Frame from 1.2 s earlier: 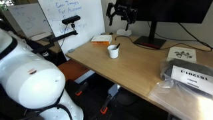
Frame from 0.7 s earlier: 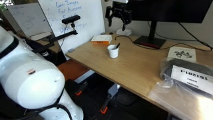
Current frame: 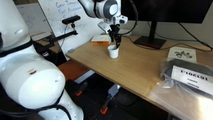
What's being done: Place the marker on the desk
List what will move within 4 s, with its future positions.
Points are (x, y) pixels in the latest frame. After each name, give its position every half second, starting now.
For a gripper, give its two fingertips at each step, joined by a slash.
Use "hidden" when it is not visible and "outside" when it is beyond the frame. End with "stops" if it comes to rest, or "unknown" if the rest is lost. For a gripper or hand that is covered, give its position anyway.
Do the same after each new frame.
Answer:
marker with black cap: (115, 49) (115, 49) (115, 49) (115, 49) (116, 50) (116, 45) (117, 46) (120, 55) (122, 64)
gripper: (118, 46)/(113, 42) (117, 46)/(116, 45) (115, 49)/(114, 48) (115, 49)/(114, 48) (117, 50)/(116, 49) (116, 43)/(116, 42) (121, 48)/(121, 47) (124, 65)/(123, 64) (132, 59)/(129, 55)

